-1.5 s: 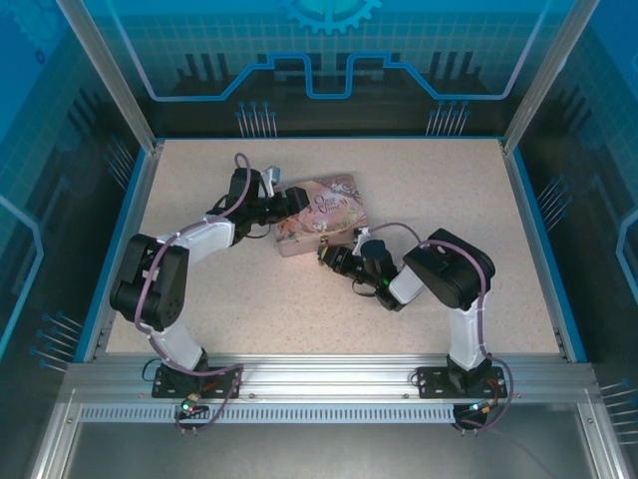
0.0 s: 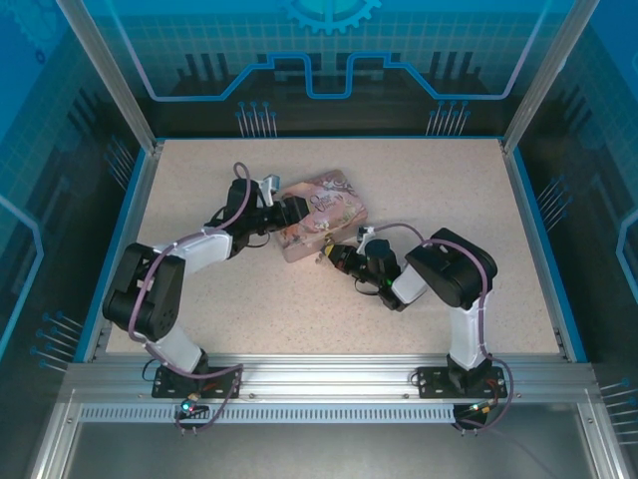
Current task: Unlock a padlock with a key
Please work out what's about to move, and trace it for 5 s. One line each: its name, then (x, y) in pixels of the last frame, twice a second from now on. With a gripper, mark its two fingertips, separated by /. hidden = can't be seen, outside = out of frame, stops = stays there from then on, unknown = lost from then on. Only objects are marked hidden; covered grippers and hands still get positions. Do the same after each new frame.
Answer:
pink illustrated tin box: (317, 216) (319, 217) (320, 219) (320, 219) (321, 219) (323, 219) (326, 217) (329, 217) (330, 220) stops
small blue padlock: (327, 247) (333, 246) (338, 244) (340, 244) (341, 244) (343, 243) (352, 238) (355, 239) (352, 246) stops
small silver keys: (319, 258) (324, 257) (329, 256) (331, 255) (332, 255) (334, 255) (347, 250) (349, 251) (346, 258) stops
robot's left gripper: (292, 210)/(309, 205) (297, 222)/(314, 218) (297, 223)/(315, 220) (295, 224)/(314, 221) (328, 221)/(345, 220) (328, 226)/(343, 226) (327, 231)/(341, 232) (326, 232)/(340, 233) (337, 231)/(353, 231) (345, 224)/(361, 225) (337, 229)/(356, 232)
robot's right gripper: (331, 248)/(331, 248) (341, 245)/(341, 245) (344, 244)/(344, 244) (345, 244)/(345, 244) (345, 244)/(345, 244) (348, 244)/(348, 244) (356, 240)/(356, 240) (361, 239)/(361, 239) (356, 248)/(356, 248) stops

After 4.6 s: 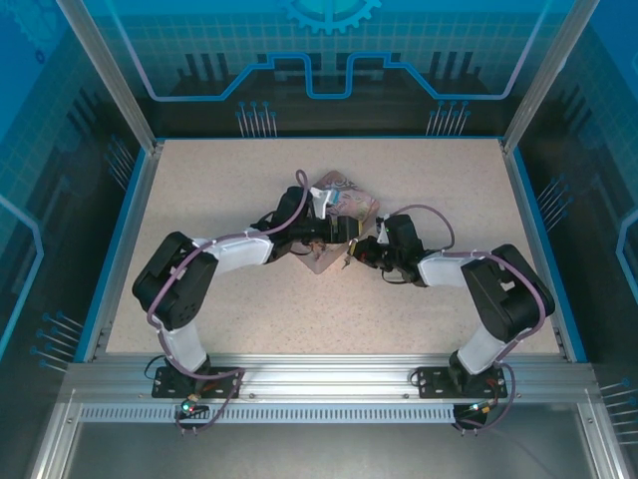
pink illustrated tin box: (330, 222) (330, 223) (329, 222) (329, 222) (322, 221) (304, 215) stops
small blue padlock: (352, 249) (353, 250) (354, 248) (360, 239) (376, 240) (361, 279) (356, 289) (364, 289) stops
small silver keys: (346, 262) (347, 262) (348, 260) (352, 250) (371, 251) (358, 294) (353, 303) (357, 299) stops
robot's left gripper: (344, 225)/(360, 226) (336, 229)/(356, 232) (335, 230)/(355, 233) (335, 230)/(354, 233) (326, 228)/(347, 230) (293, 213)/(321, 212) (263, 224)/(291, 222) (215, 222)/(247, 215) (195, 246)/(230, 242) (215, 224)/(248, 227) (209, 221)/(242, 222)
robot's right gripper: (356, 249)/(356, 249) (357, 252)/(357, 252) (358, 249)/(358, 249) (365, 239)/(365, 239) (389, 228)/(389, 228) (364, 284)/(364, 284) (359, 287)/(363, 289) (390, 247)/(420, 255) (428, 235)/(463, 239) (416, 227)/(449, 226) (414, 224)/(447, 221)

